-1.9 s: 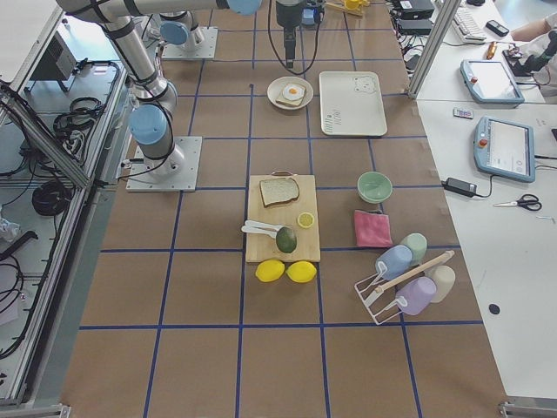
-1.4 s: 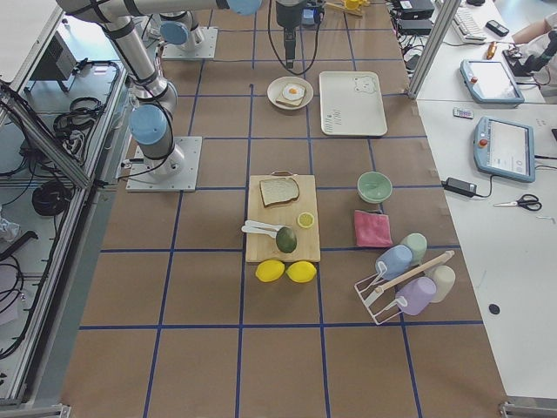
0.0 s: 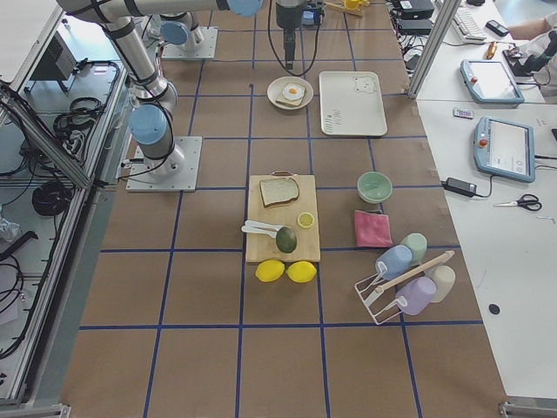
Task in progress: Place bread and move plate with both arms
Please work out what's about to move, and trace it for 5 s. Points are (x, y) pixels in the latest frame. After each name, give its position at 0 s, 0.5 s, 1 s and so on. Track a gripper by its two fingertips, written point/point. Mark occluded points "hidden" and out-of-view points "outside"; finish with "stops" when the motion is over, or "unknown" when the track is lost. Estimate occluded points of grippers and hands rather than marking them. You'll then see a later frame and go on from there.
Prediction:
robot's right gripper: (289, 53)/(289, 70) (289, 53)/(289, 70) (289, 54)/(289, 71) (291, 57)/(291, 73) (296, 72)/(297, 88) (299, 105)/(299, 121) (295, 145)/(293, 157) (289, 163)/(288, 173) (288, 170)/(287, 180) (288, 175)/(287, 185) (287, 179)/(286, 187)

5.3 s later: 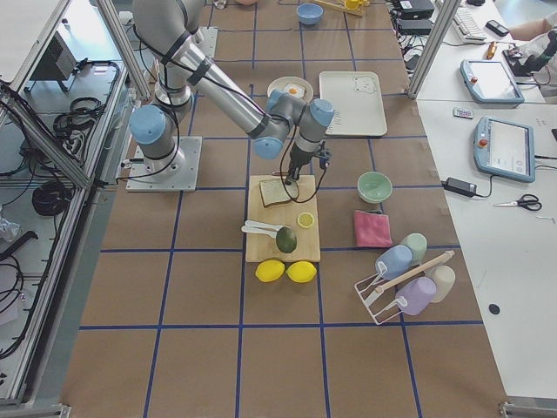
plain bread slice: (279, 191) (280, 184) (282, 170) (286, 145) (288, 102) (289, 86) (289, 86) (290, 86) (292, 87) stops
robot's right gripper: (287, 182)/(286, 185) (287, 181)/(287, 182) (289, 158)/(289, 160) (295, 112)/(295, 112) (294, 77)/(294, 78) (296, 70)/(296, 71) (296, 73)/(295, 74) (298, 76)/(298, 76) (304, 76)/(304, 77) (305, 72)/(300, 82) (310, 62)/(306, 77)

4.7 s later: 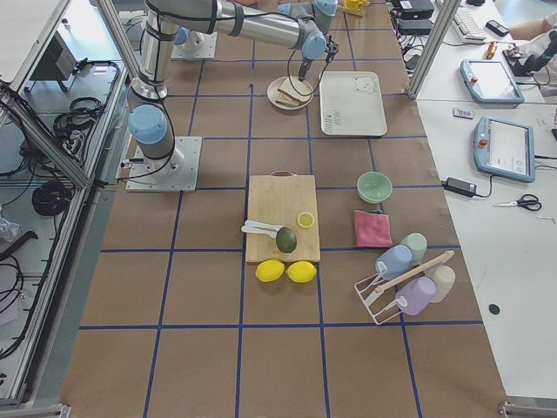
plain bread slice: (295, 89) (295, 89) (295, 89) (295, 89) (295, 89) (295, 89) (297, 88) (299, 87) (302, 85) (319, 76) (332, 78)
round cream plate: (290, 93) (290, 93) (290, 93) (290, 93) (290, 93) (290, 93) (292, 92) (294, 90) (298, 87) (314, 79) (327, 81)
bread slice with fried egg: (291, 94) (291, 94) (291, 94) (291, 94) (291, 94) (291, 94) (292, 93) (295, 92) (298, 91) (315, 82) (328, 83)
robot's left gripper: outside outside/(299, 9) (287, 31)/(291, 42) (280, 55)/(285, 66) (277, 66)/(283, 77) (279, 71)/(284, 81) (282, 77)/(283, 79) (285, 75)/(286, 76) (292, 71)/(292, 72) (304, 64)/(304, 65) (328, 67)/(328, 67)
robot's right gripper: (307, 69)/(300, 82) (311, 59)/(309, 75) (305, 58)/(307, 75) (304, 64)/(305, 82) (302, 62)/(304, 79) (302, 61)/(303, 79) (302, 61)/(303, 78) (301, 61)/(302, 78) (299, 64)/(300, 80) (298, 63)/(299, 79) (294, 63)/(296, 80)

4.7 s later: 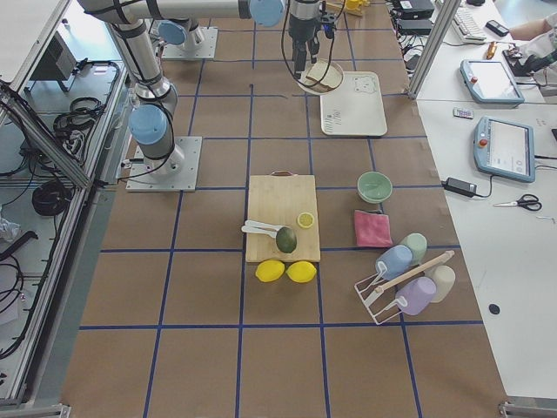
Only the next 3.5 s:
plain bread slice: (325, 73) (336, 80) (347, 86) (352, 89) stops
round cream plate: (319, 77) (331, 83) (342, 89) (347, 93) stops
bread slice with fried egg: (320, 79) (331, 85) (342, 91) (347, 95) stops
robot's left gripper: (310, 63)/(310, 64) (334, 70)/(334, 70) (341, 77)/(341, 77) (340, 78)/(342, 79) (333, 59)/(338, 65) (306, 25)/(311, 33) outside/(287, 2) outside

